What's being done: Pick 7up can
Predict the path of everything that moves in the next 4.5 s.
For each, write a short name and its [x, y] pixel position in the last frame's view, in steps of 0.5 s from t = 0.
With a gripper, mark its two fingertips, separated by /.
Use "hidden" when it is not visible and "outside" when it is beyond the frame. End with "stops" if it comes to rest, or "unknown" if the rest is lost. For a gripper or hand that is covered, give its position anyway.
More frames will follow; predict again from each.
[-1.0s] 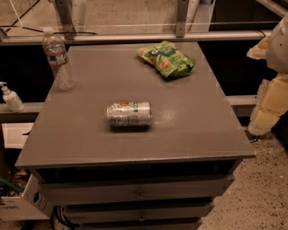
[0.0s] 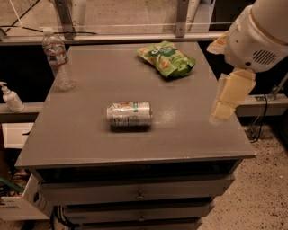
silver 7up can: [130, 114] [130, 114] [130, 114] [130, 114] [130, 114] [129, 115] [129, 117] [133, 113] [139, 100] [150, 84]
robot gripper: [216, 122]/[208, 49] [180, 125]/[175, 56] [149, 134]/[145, 69] [133, 140]/[132, 81] [124, 142]/[125, 87] [124, 141]/[125, 95] [125, 133]/[125, 106] [128, 127]/[128, 102] [135, 115]/[133, 90] [144, 100]/[142, 74]

